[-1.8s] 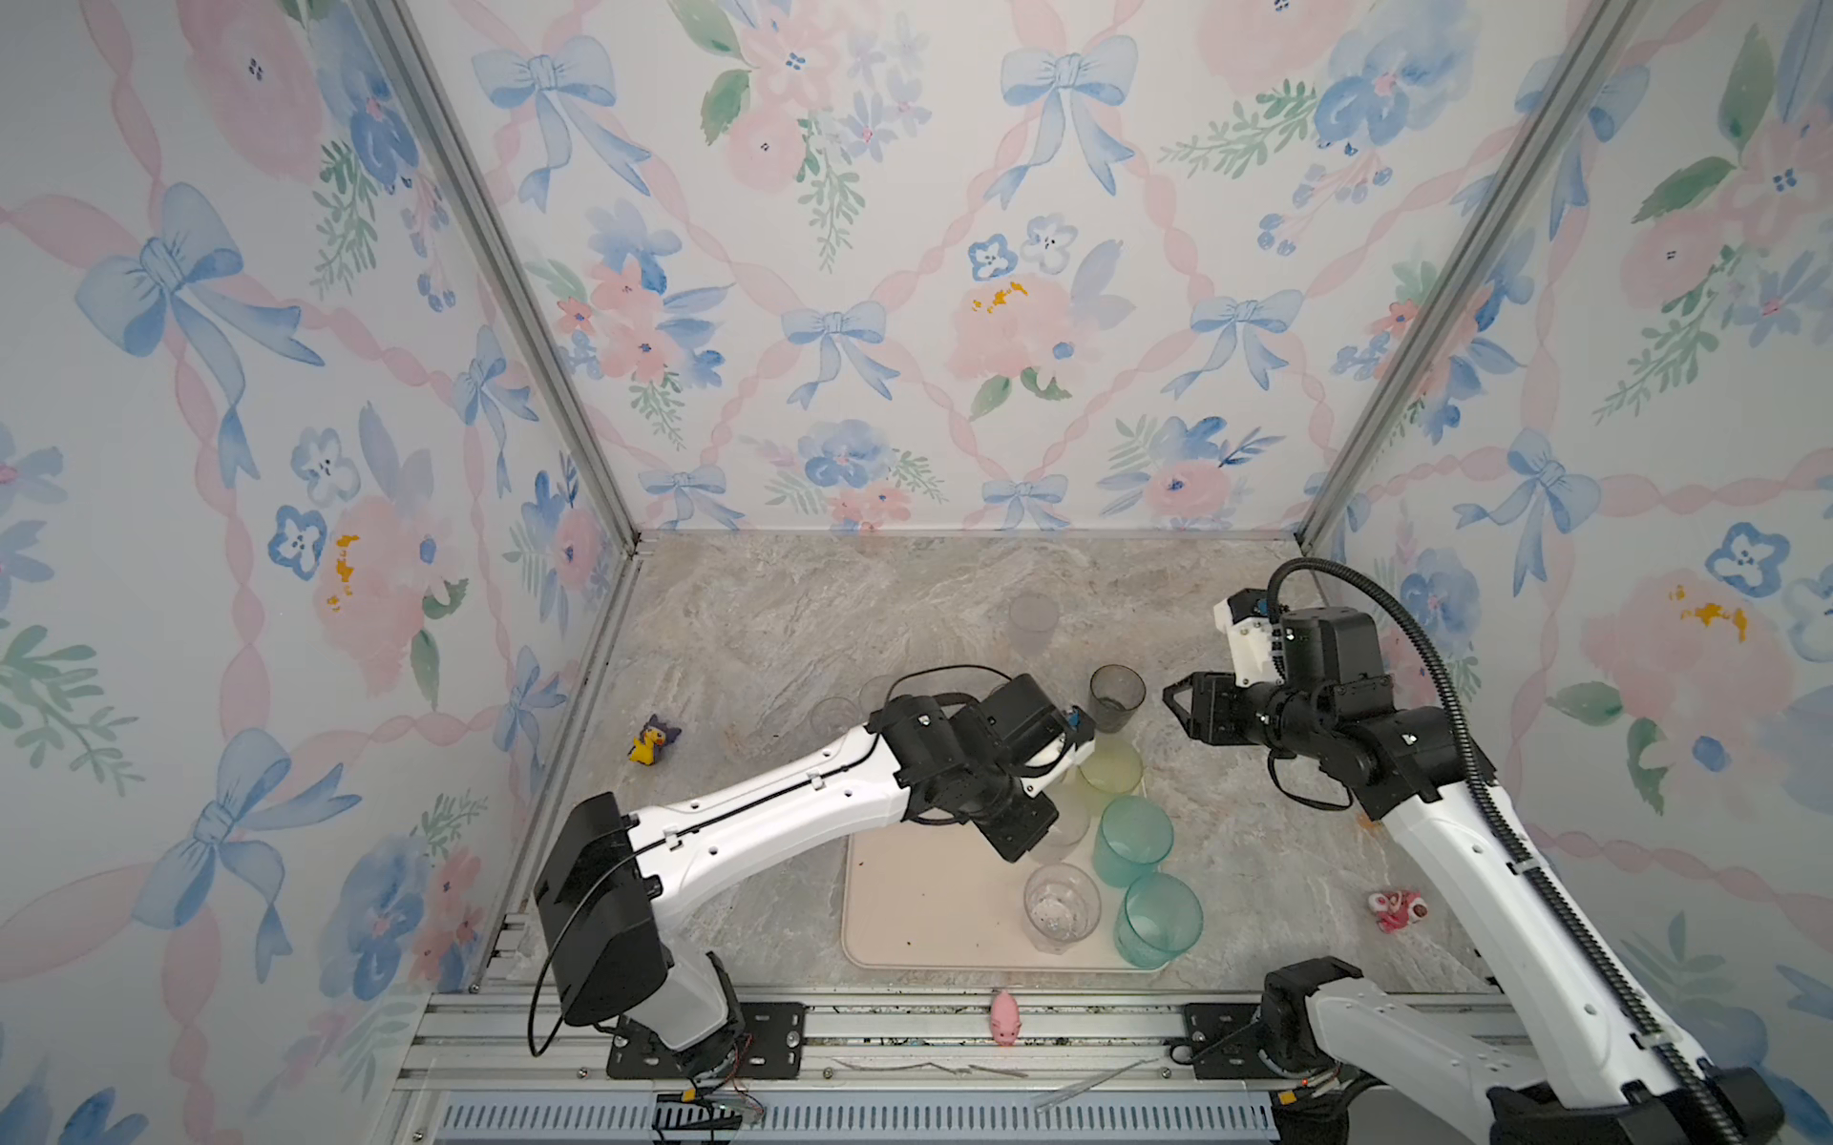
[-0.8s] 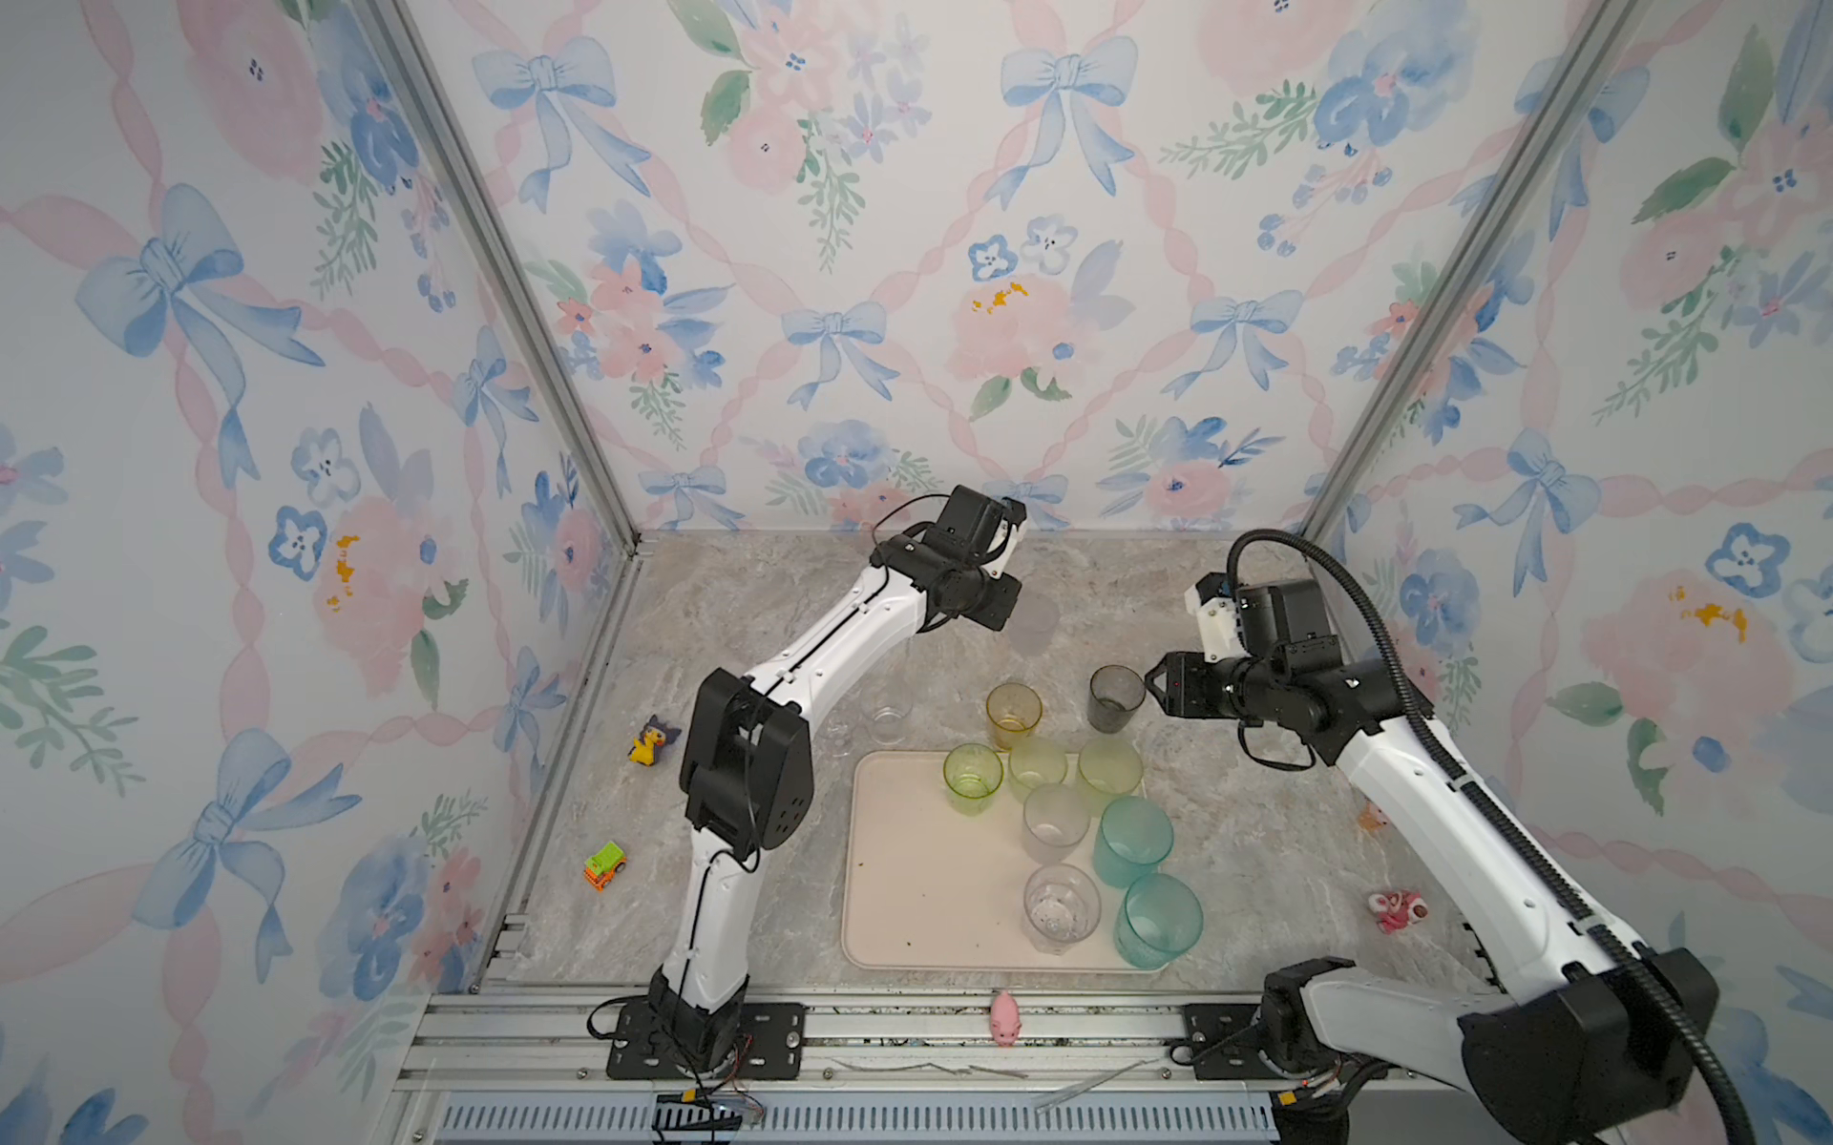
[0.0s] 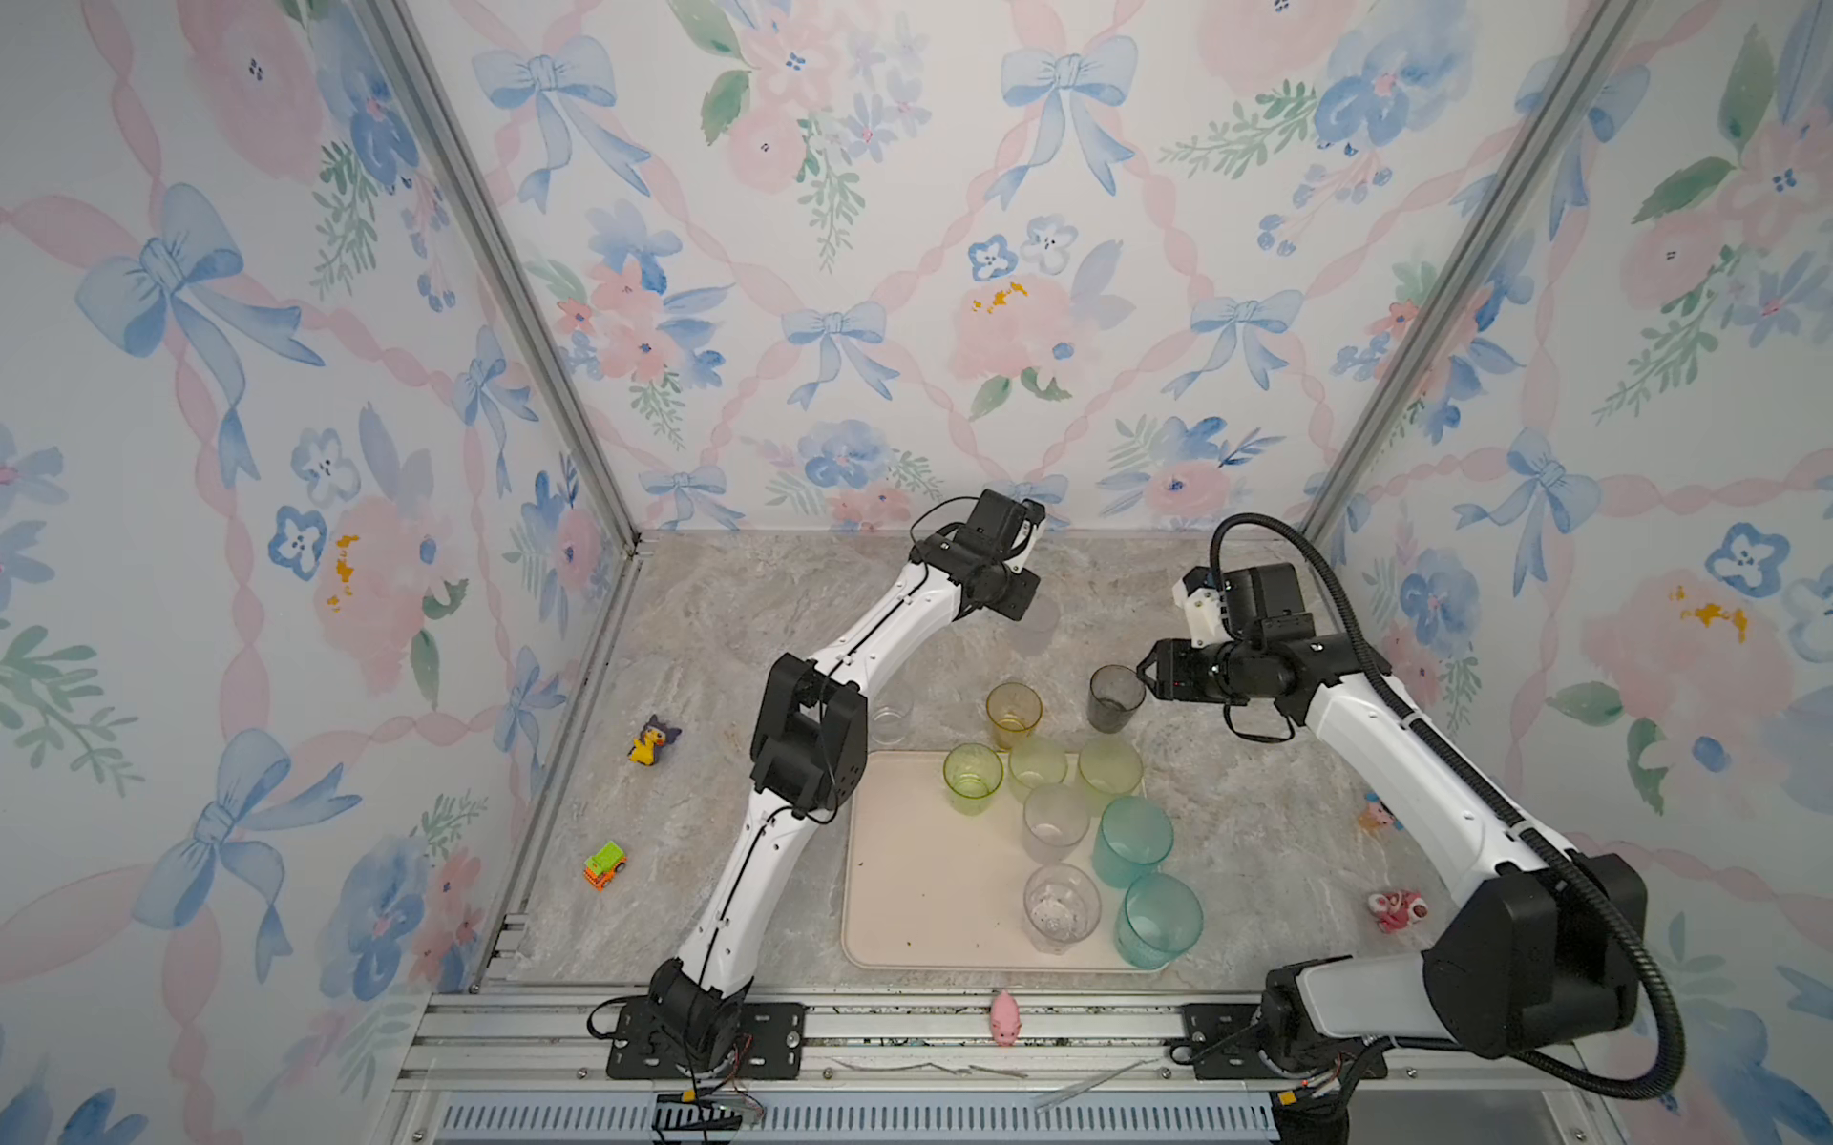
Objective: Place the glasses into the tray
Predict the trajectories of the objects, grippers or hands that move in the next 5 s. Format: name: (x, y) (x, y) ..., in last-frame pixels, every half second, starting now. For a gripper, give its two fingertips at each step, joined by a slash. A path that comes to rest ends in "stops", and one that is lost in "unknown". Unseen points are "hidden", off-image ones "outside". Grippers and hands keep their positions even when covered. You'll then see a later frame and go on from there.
frosted clear glass: (1031, 621) (1031, 621) (1032, 621) (1033, 612) (1029, 588) hidden hidden (965, 839) (982, 860) stops
robot's left gripper: (1011, 586)/(1025, 593) (1014, 604)/(1025, 610) (1012, 605)/(1023, 610) (1017, 609)/(1018, 609) (1013, 601)/(1014, 601) (992, 532)/(992, 533) (953, 677)/(954, 678) (938, 806)/(939, 806) (963, 839)/(964, 840) stops

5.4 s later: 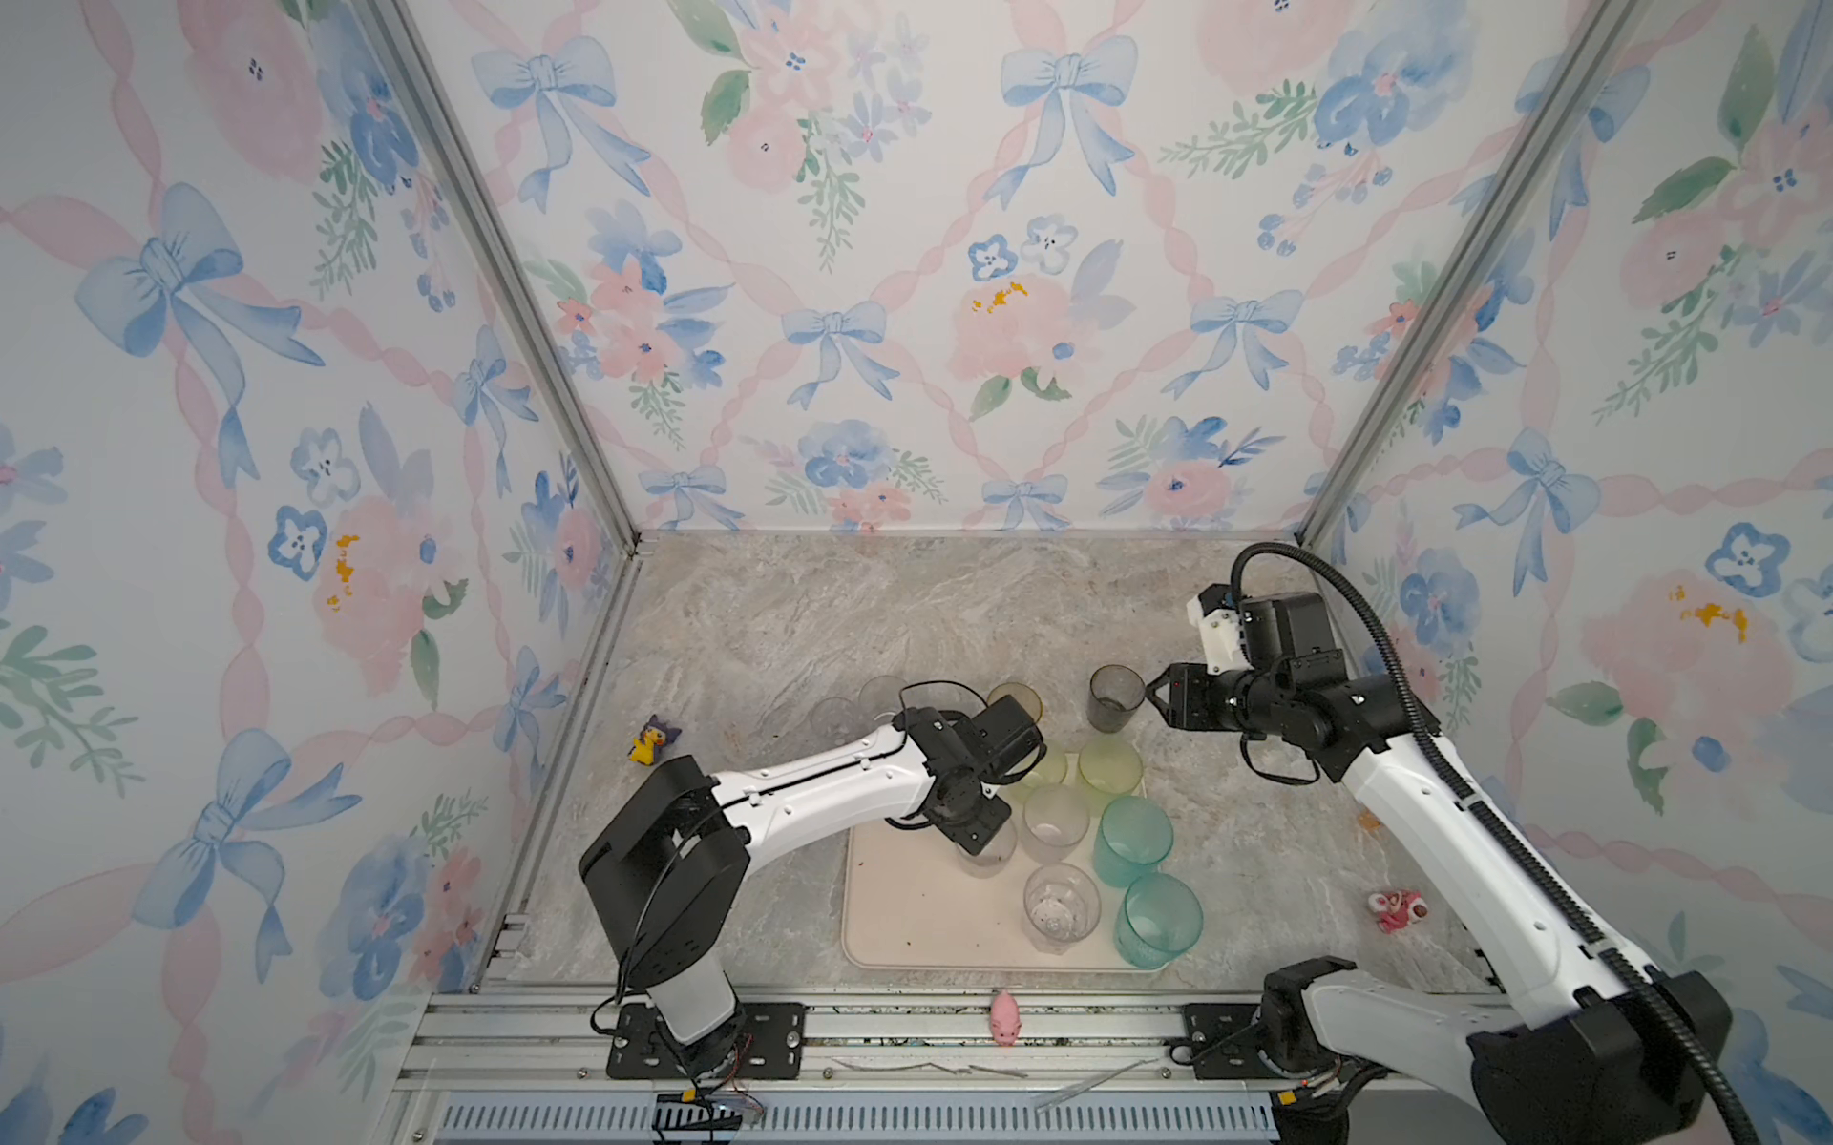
wide clear glass: (885, 716) (885, 716) (885, 716) (885, 716) (885, 716) (885, 716) (885, 716) (885, 716) (885, 714) (892, 732) (904, 765)
robot's left gripper: (966, 822)/(967, 822) (965, 820)/(976, 830) (964, 801)/(982, 816) (862, 704)/(874, 708) (837, 673)/(848, 675) (828, 659)/(841, 662) (825, 665)/(839, 668) (813, 667)/(828, 670) stops
robot's right gripper: (1147, 692)/(1179, 693) (1146, 693)/(1178, 694) (1145, 693)/(1177, 694) (1098, 706)/(1123, 702) (948, 710)/(960, 705) (909, 701)/(921, 696) (903, 698)/(915, 692) (896, 695)/(907, 691) (905, 691)/(906, 691) (909, 690)/(910, 690) (931, 652)/(931, 652)

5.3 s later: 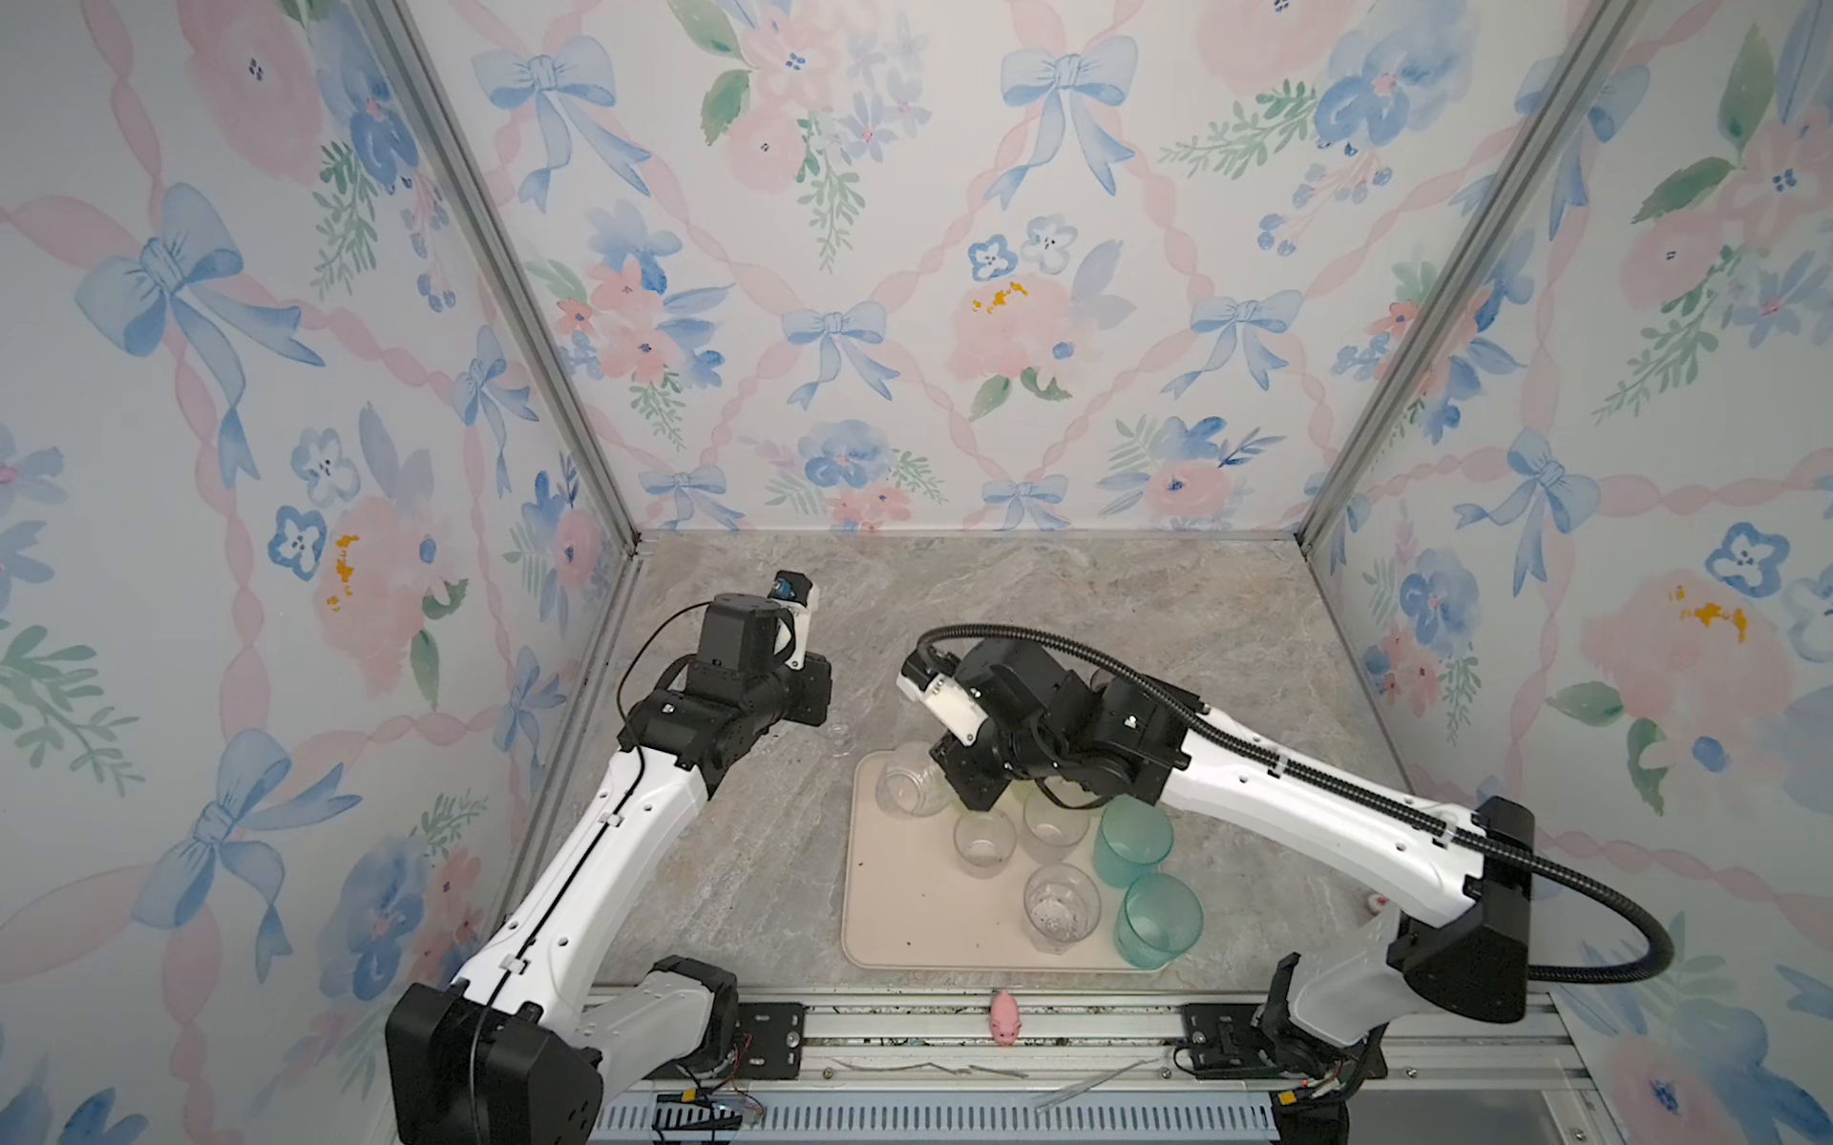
wide clear glass: (911, 784) (947, 867) (971, 917) stops
robot's left gripper: (813, 667)/(828, 669) (817, 667)/(831, 669) (818, 665)/(833, 668) (818, 665)/(833, 668) (820, 666)/(836, 670) (820, 668)/(839, 672) (821, 669)/(840, 672) (816, 693)/(830, 695) (813, 717)/(826, 719) stops
robot's right gripper: (937, 753)/(937, 752) (970, 881)/(971, 880) (982, 890)/(982, 889) (988, 895)/(988, 894) (988, 892)/(988, 891) (987, 893)/(993, 884) (991, 895)/(1006, 870) (1016, 805)/(1045, 777) (1047, 779)/(1077, 755) stops

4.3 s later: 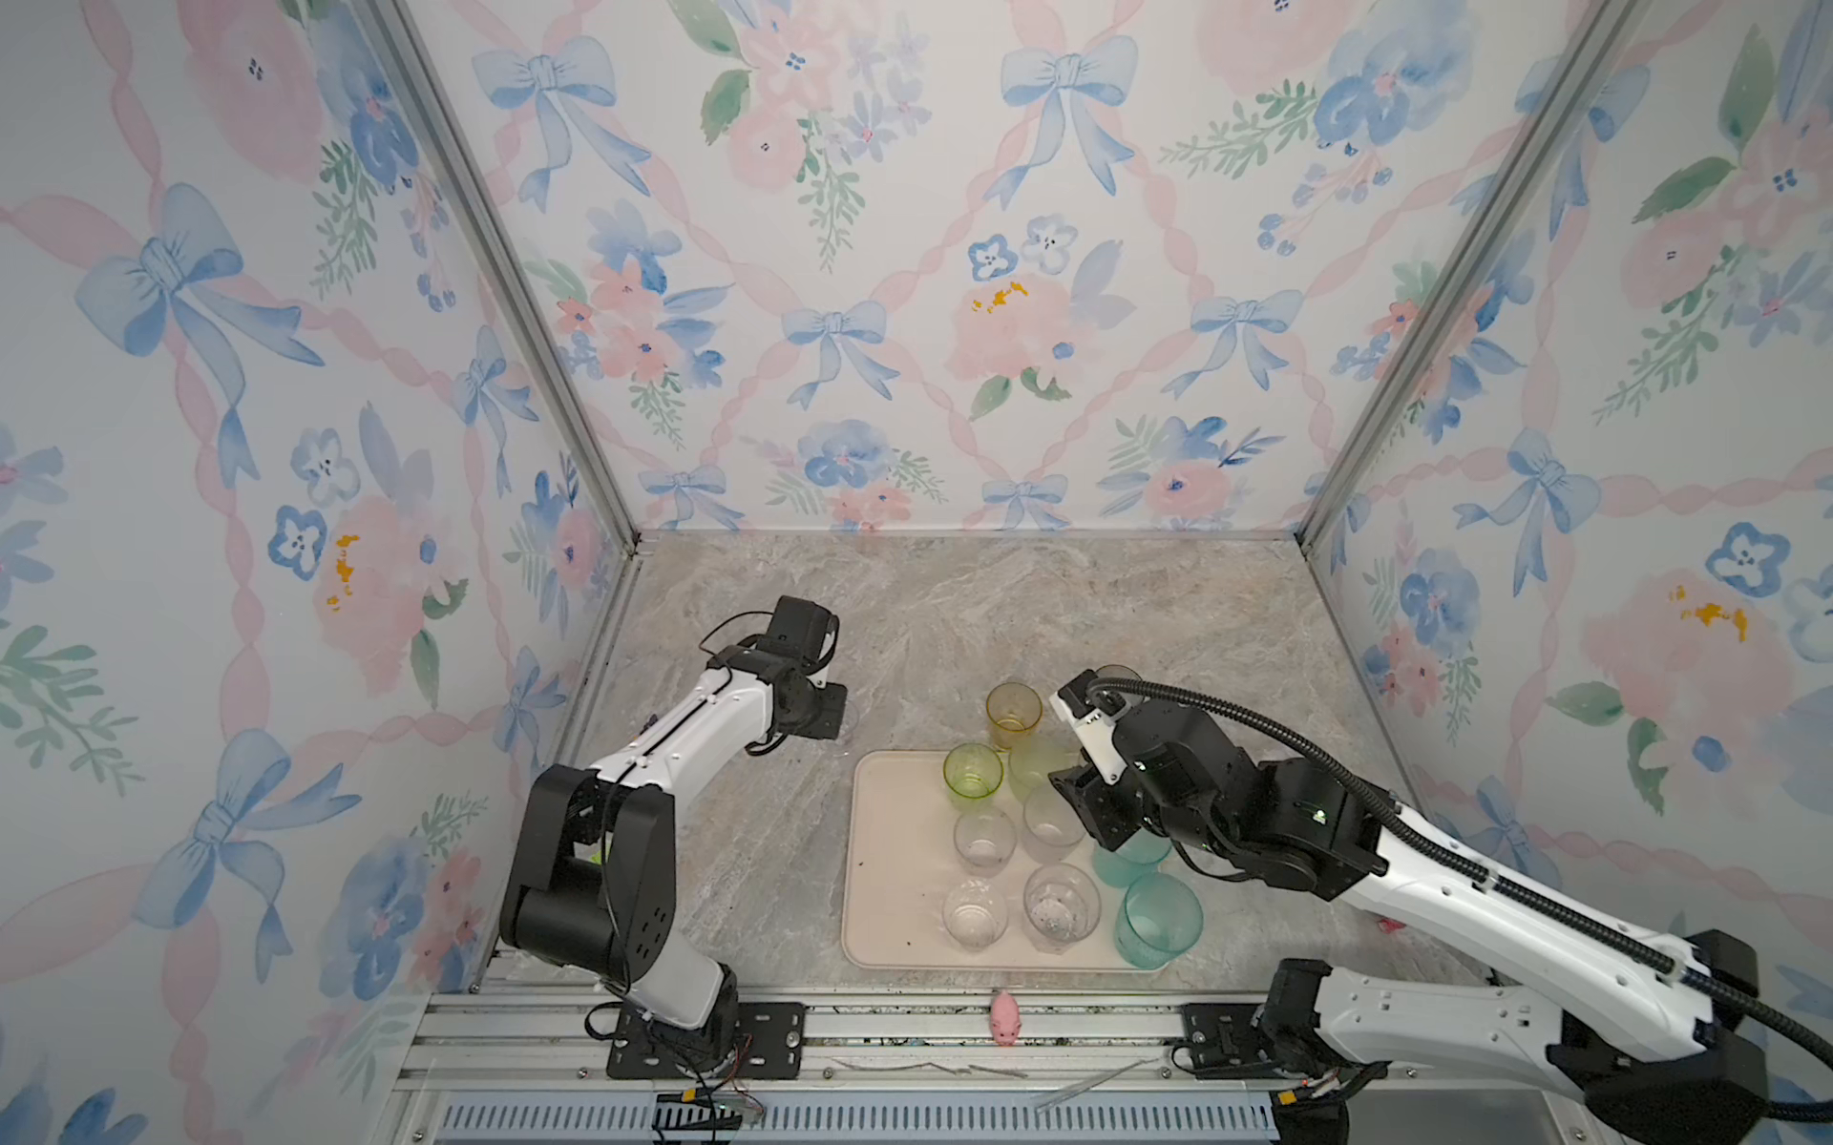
small clear glass: (836, 727) (836, 727) (836, 718) (865, 706) (906, 784) (923, 821) (928, 833) stops
robot's left gripper: (812, 717)/(823, 719) (818, 716)/(820, 716) (822, 709)/(822, 709) (856, 690)/(857, 690) (884, 776)/(884, 776) (906, 806)/(906, 807) (907, 818)/(907, 818) (909, 824)/(910, 824) (902, 820)/(905, 821) (895, 817)/(912, 825) (890, 758)/(901, 762)
robot's right gripper: (1053, 778)/(1083, 754) (1051, 774)/(1081, 751) (1056, 769)/(1086, 747) (1107, 724)/(1142, 713) (1120, 717)/(1155, 707) (1136, 710)/(1173, 703) (1141, 711)/(1178, 704) (1145, 713)/(1182, 706) stops

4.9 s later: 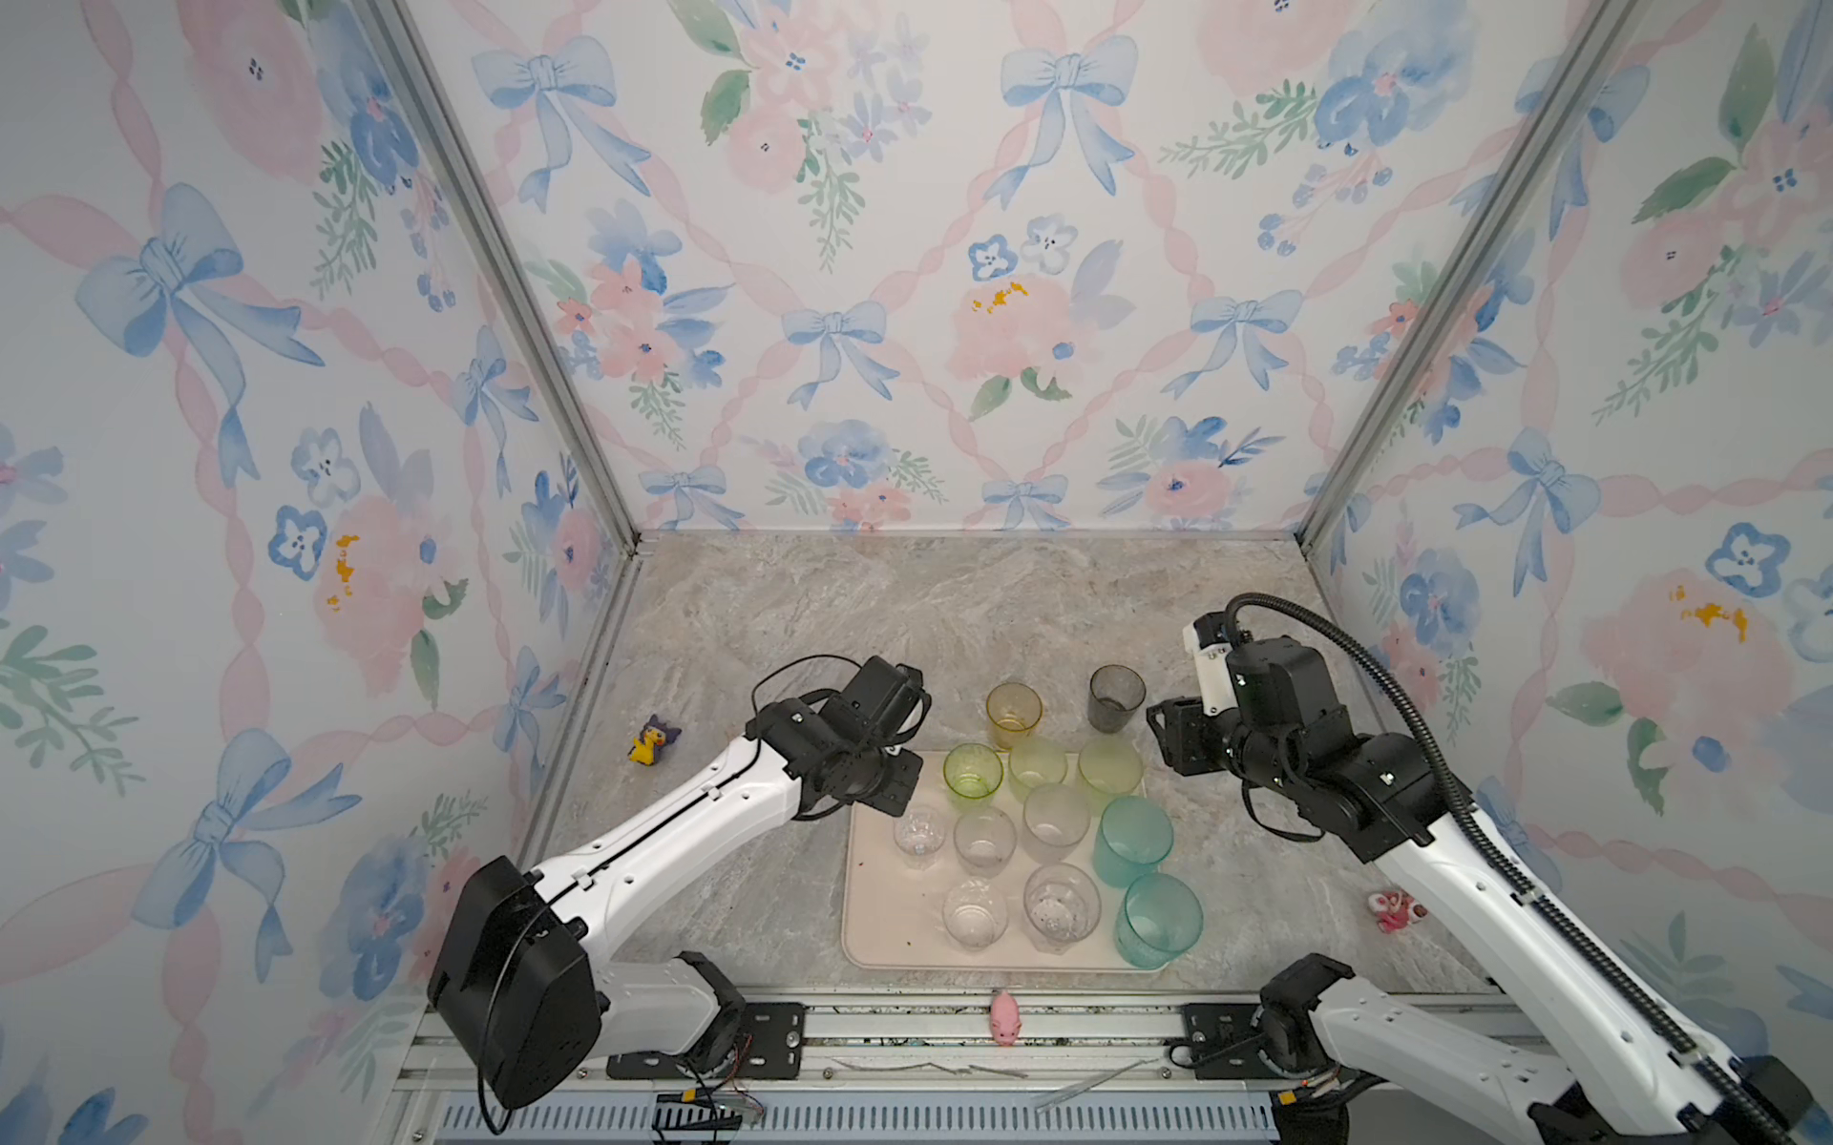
dark grey glass: (1114, 696) (1114, 696) (1114, 696) (1114, 696) (1111, 690) (1138, 626) (1010, 753) (912, 880) (892, 906) stops
robot's left gripper: (888, 777)/(899, 781) (922, 688)/(934, 693) (907, 672)/(920, 676) (889, 667)/(903, 671) (884, 670)/(897, 673) (875, 678)/(889, 682) (820, 647)/(836, 647) stops
robot's right gripper: (1150, 714)/(1188, 709) (1167, 700)/(1192, 702) (1137, 679)/(1158, 680) (1135, 691)/(1147, 691) (1140, 686)/(1141, 686) (1166, 623)/(1167, 623) (1025, 707)/(1026, 706) (922, 850)/(923, 849) (900, 876)/(901, 875) stops

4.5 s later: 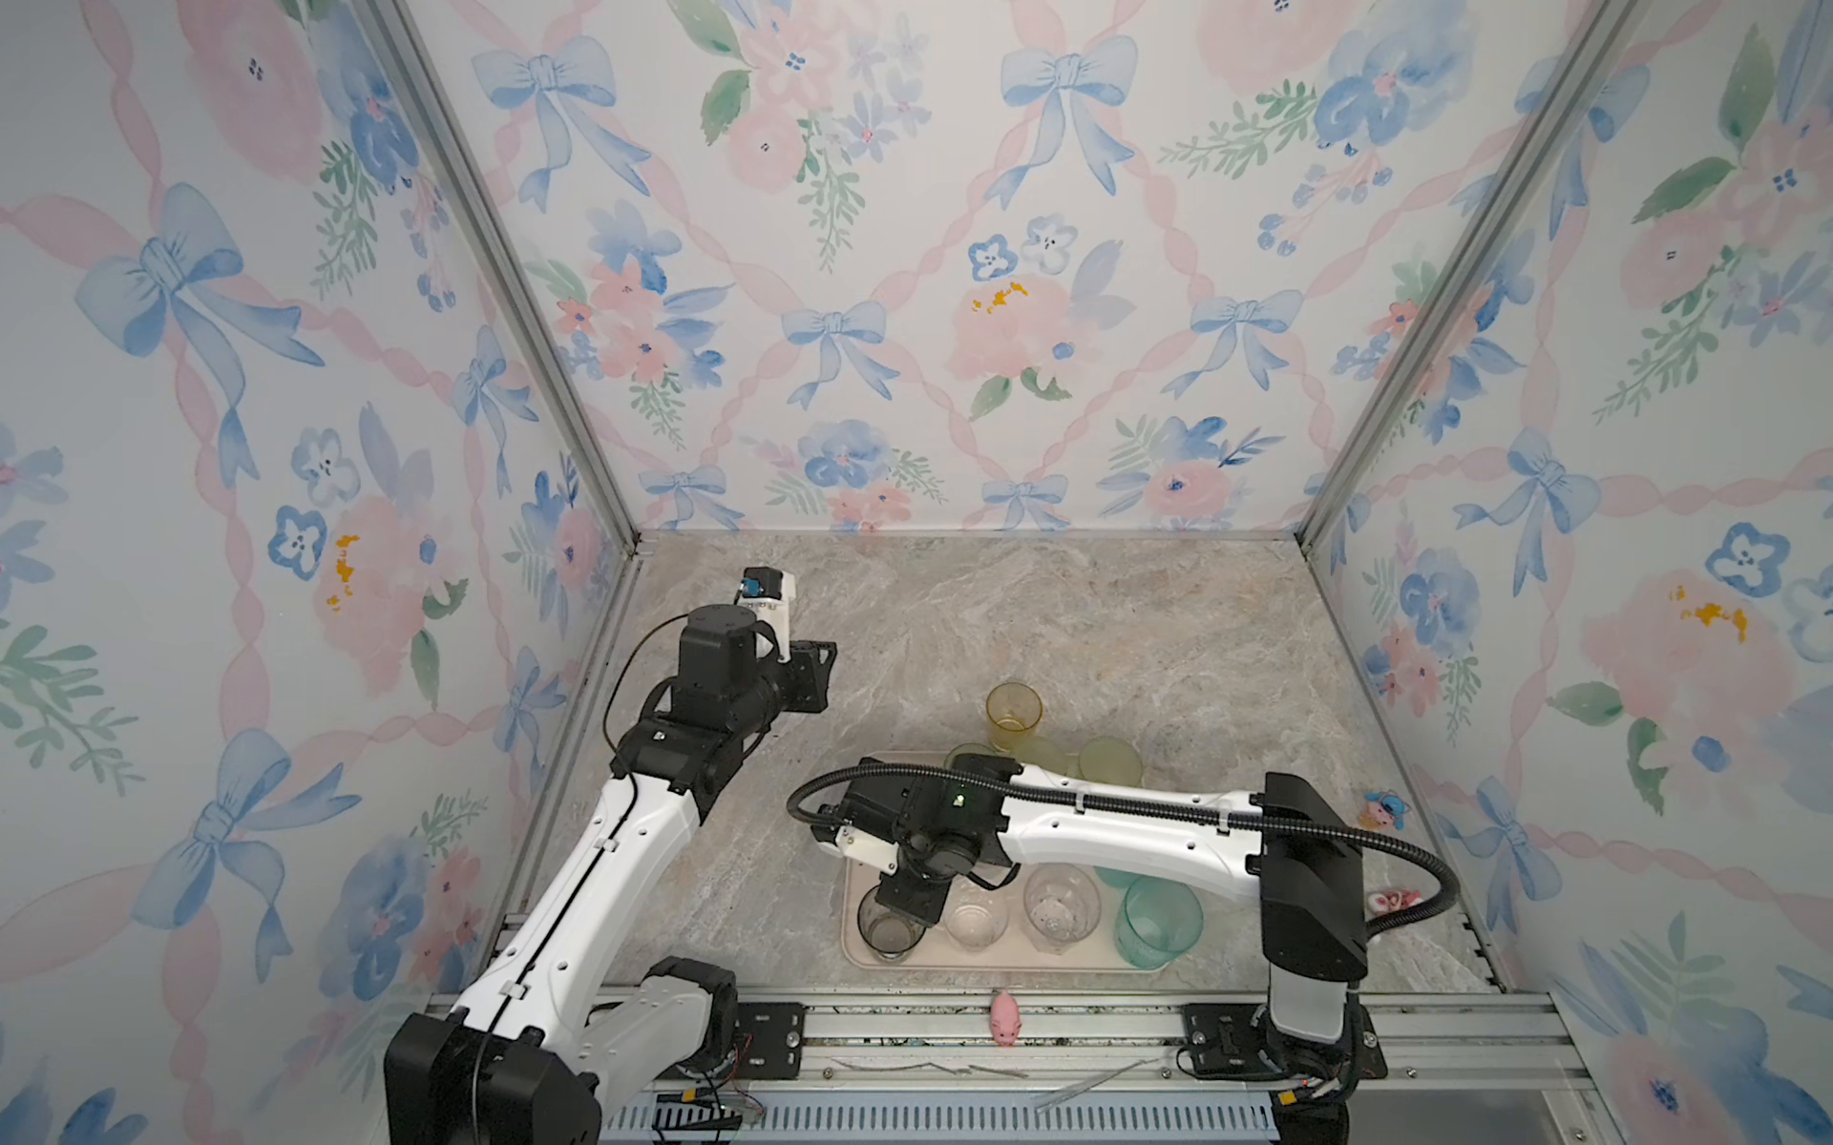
robot's left gripper: (815, 649)/(834, 649) (816, 650)/(835, 650) (813, 650)/(833, 650) (811, 650)/(832, 650) (809, 652)/(829, 652) (904, 638)/(918, 641) (969, 661)/(983, 667) (986, 670)/(1003, 679) (989, 688)/(1000, 694) stops
robot's right gripper: (900, 889)/(900, 888) (897, 880)/(898, 879) (894, 881)/(895, 878) (892, 889)/(899, 870) (884, 865)/(896, 835) (1113, 666)/(1150, 656) (1143, 680)/(1180, 677) stops

